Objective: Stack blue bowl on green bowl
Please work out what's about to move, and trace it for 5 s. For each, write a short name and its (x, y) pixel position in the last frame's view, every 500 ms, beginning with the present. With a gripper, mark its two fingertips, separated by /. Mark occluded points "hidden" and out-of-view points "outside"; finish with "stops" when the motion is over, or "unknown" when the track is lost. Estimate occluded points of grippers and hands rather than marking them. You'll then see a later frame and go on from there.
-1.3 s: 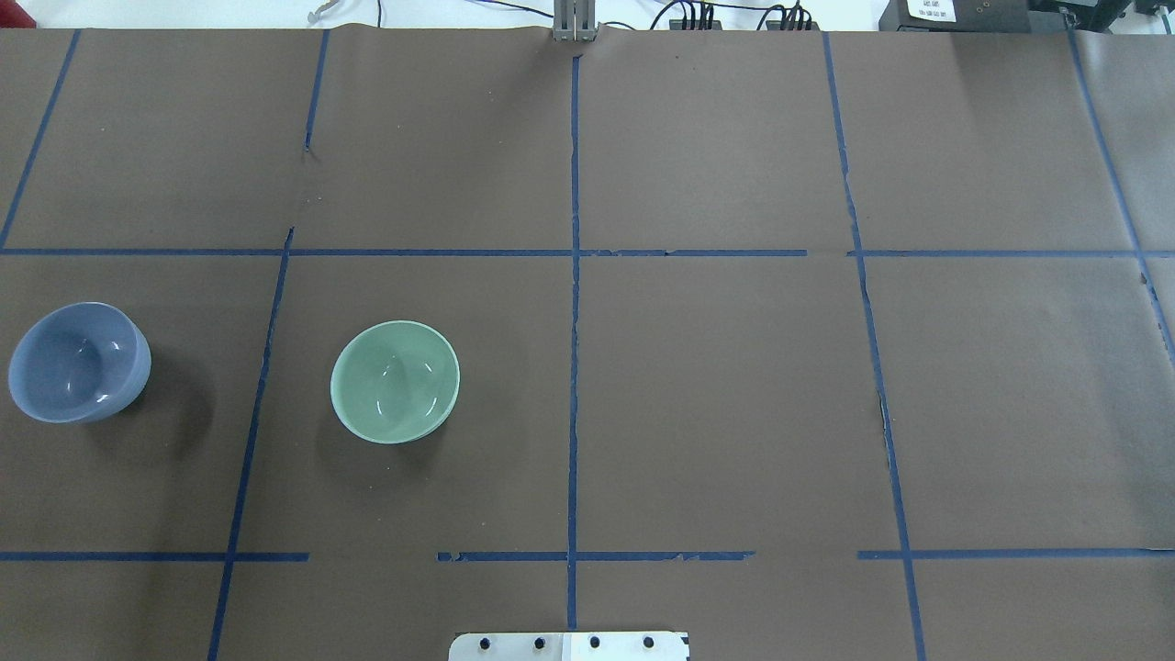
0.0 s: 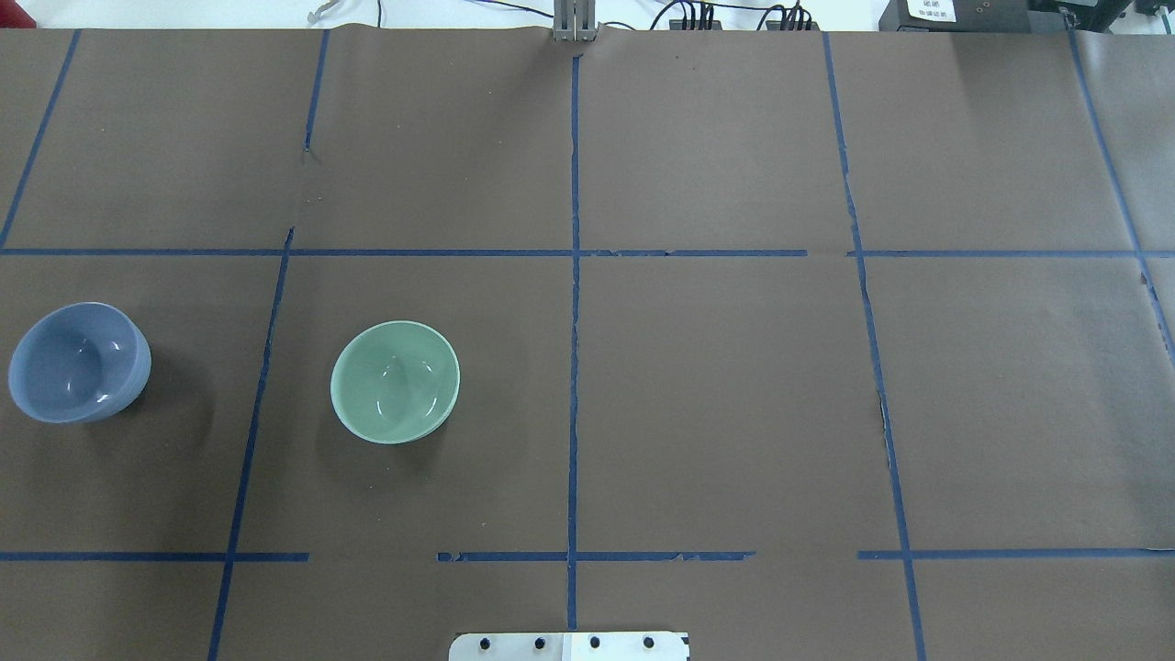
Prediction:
blue bowl: (79, 364) (79, 364) (79, 360) (79, 356) (79, 353) (176, 320) (275, 308) (364, 345) (386, 372) (398, 384) (400, 384)
black robot gripper: outside (26, 343)/(4, 342) (26, 346)/(5, 344) (27, 348)/(6, 348) (27, 351)/(7, 351) (121, 326)/(104, 327) (217, 321)/(202, 322) (309, 363)/(297, 363) (334, 388)/(321, 388) (348, 398)/(334, 398) (340, 372)/(323, 370)

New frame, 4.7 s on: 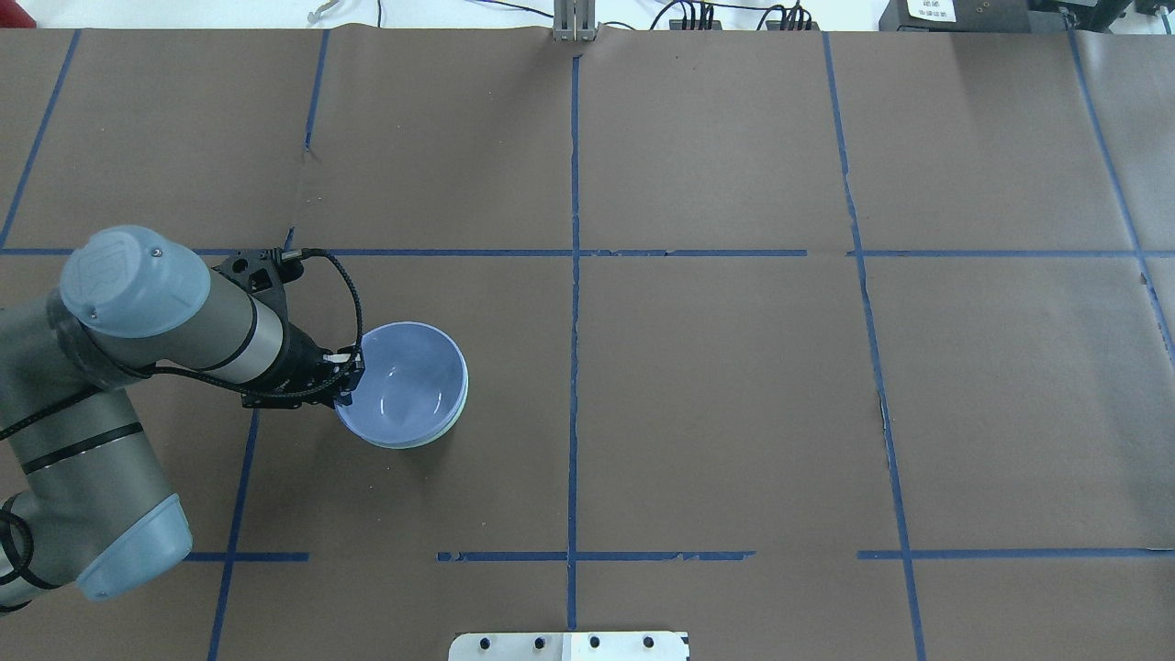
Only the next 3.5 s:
black robot gripper: (351, 398)/(336, 398) (333, 352)/(314, 349) (140, 315)/(122, 311) outside outside outside outside outside

